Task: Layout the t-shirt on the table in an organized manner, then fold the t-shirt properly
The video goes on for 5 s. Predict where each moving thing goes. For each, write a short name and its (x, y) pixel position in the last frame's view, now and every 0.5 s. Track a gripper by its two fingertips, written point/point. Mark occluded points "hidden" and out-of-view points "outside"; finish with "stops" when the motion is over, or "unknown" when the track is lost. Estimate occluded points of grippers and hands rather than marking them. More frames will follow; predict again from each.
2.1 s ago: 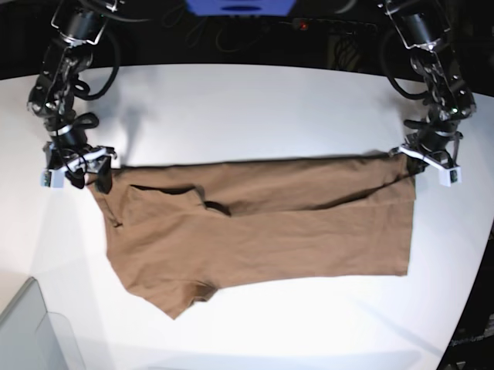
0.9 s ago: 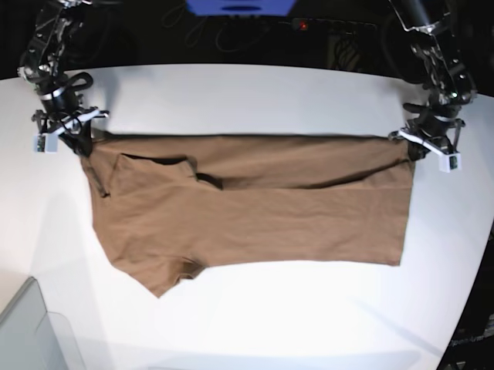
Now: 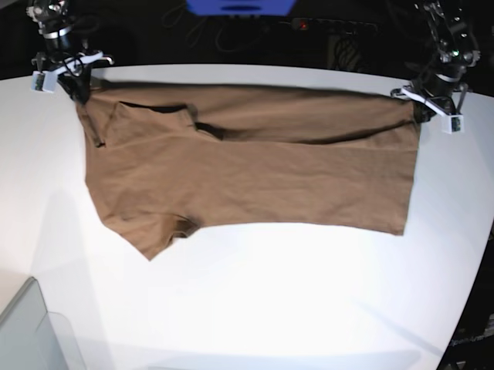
robot's left gripper: (417, 115)/(416, 115) (417, 115)/(416, 115) (426, 115)/(413, 116) (435, 130)/(422, 131) (443, 159)/(428, 161) (450, 193)/(432, 195) (441, 211)/(425, 215) (409, 226)/(394, 229) (393, 231)/(379, 234) (391, 229)/(389, 229) (392, 219)/(391, 219)
robot's right gripper: (83, 99)/(81, 99) (83, 96)/(81, 96) (79, 94)/(64, 91) (60, 126)/(38, 119) (102, 187)/(78, 186) (115, 217)/(92, 216) (116, 217)/(94, 215) (107, 211)/(105, 211) (107, 210)/(105, 210) stops

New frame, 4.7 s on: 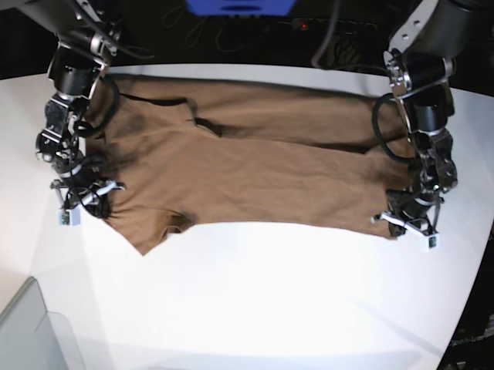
brown t-shirt: (240, 156) (239, 151) (238, 145) (239, 134) (240, 123) (241, 121) (241, 122) (241, 123) (243, 126) (252, 131) (246, 134)
robot's left gripper: (390, 229)/(390, 229) (395, 224)/(394, 224) (411, 207)/(410, 207) (423, 179)/(422, 180) (419, 161)/(418, 161) (413, 157)/(412, 157) (418, 153)/(405, 154) (423, 149)/(397, 152) (410, 151)/(401, 153) (414, 155)/(411, 156) (392, 170)/(388, 170)
robot's right gripper: (107, 211)/(105, 210) (98, 216)/(97, 216) (87, 195)/(85, 195) (83, 175)/(81, 175) (83, 137)/(81, 137) (91, 119)/(90, 119) (92, 122)/(90, 122) (92, 125)/(90, 125) (93, 128)/(91, 128) (114, 142)/(113, 142) (126, 151)/(125, 152)

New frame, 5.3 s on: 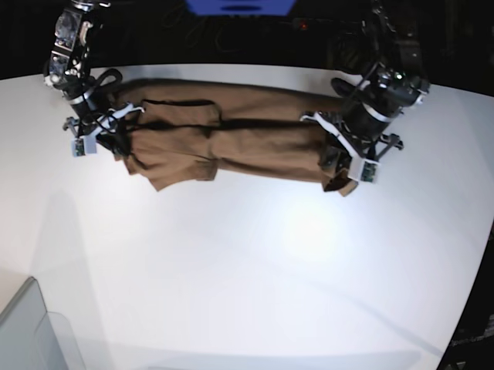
brown t-shirt: (228, 133) (228, 132) (225, 132) (225, 132) (222, 135) (218, 137) (218, 137) (217, 137) (217, 137) (215, 135) (216, 133)
robot's left gripper: (325, 163)/(322, 162) (267, 147)/(263, 145) (244, 142)/(241, 140) (249, 150)/(231, 138) (246, 161)/(226, 147) (297, 155)/(287, 150) (296, 152)/(286, 148) stops
robot's right gripper: (127, 151)/(125, 151) (127, 151)/(125, 151) (127, 151)/(125, 151) (127, 152)/(125, 152) (127, 153)/(125, 153) (127, 159)/(114, 161) (128, 157)/(105, 160) (151, 182)/(128, 187) (157, 184)/(140, 187) (138, 184)/(137, 185) (130, 132)/(128, 132)

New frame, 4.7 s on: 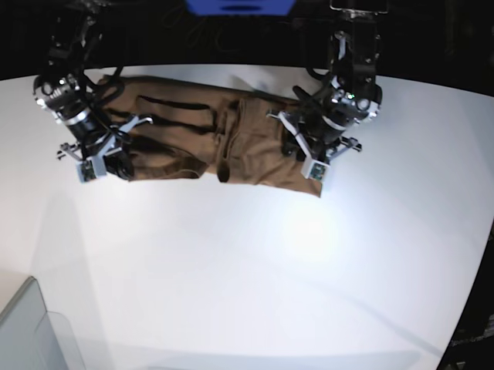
robot's left gripper: (295, 149)/(285, 144) (295, 148)/(285, 144) (295, 147)/(285, 143) (294, 146)/(284, 142) (294, 146)/(284, 142) (294, 145)/(284, 141) (294, 145)/(284, 141) (284, 150)/(274, 147) stops
robot's right gripper: (133, 175)/(131, 175) (134, 113)/(133, 113) (141, 108)/(140, 109) (144, 112)/(127, 117) (125, 109)/(98, 114) (107, 122)/(83, 121) (58, 110)/(36, 104) (58, 139)/(33, 134) (102, 116)/(72, 115) (105, 110)/(76, 109) (115, 104)/(88, 102)

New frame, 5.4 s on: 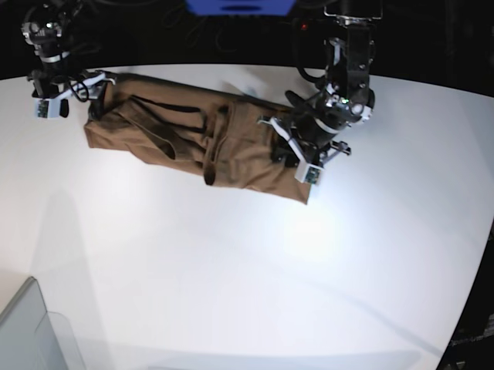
brown t-shirt: (207, 136) (207, 136) (207, 136) (207, 136) (207, 134) (208, 132) (212, 133) (215, 134) (230, 138) (250, 135) (256, 134)
robot's left gripper: (284, 150)/(274, 147) (283, 150)/(274, 147) (284, 150)/(274, 147) (284, 150)/(274, 147) (284, 150)/(274, 147) (286, 144)/(276, 141) (303, 145)/(292, 141) (359, 121)/(357, 121) (316, 136)/(315, 136) (306, 139)/(306, 139) (308, 137)/(308, 137)
robot's right gripper: (96, 115)/(68, 112) (93, 132)/(62, 128) (93, 126)/(66, 121) (118, 116)/(89, 114) (132, 127)/(116, 125) (126, 127)/(123, 127) (127, 141)/(123, 141) (119, 155)/(115, 156) (158, 155)/(154, 156) (260, 152)/(255, 155) (287, 153)/(284, 156)

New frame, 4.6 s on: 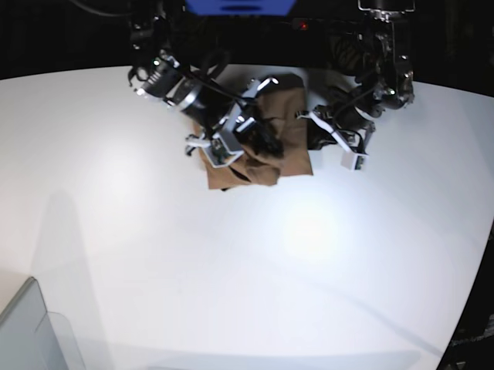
brown t-shirt: (254, 135) (257, 134) (262, 137) (265, 137) (262, 138) (255, 141) (255, 141) (237, 150) (211, 151) (193, 158) (186, 168)
robot's left gripper: (306, 139)/(306, 139) (313, 134)/(313, 134) (320, 132)/(320, 132) (337, 131)/(337, 131) (369, 113)/(369, 113) (351, 140)/(341, 138) (309, 132)/(278, 130) (285, 145)/(252, 143) (255, 164)/(222, 153) (223, 179)/(219, 176) (194, 198)/(193, 192)
robot's right gripper: (275, 149)/(271, 152) (291, 153)/(286, 157) (323, 134)/(300, 156) (313, 147)/(287, 173) (238, 165)/(212, 176) (222, 171)/(193, 182) (218, 160)/(188, 174) (217, 152)/(187, 165) (157, 152)/(127, 159) (104, 138)/(75, 138) (82, 122)/(54, 118)

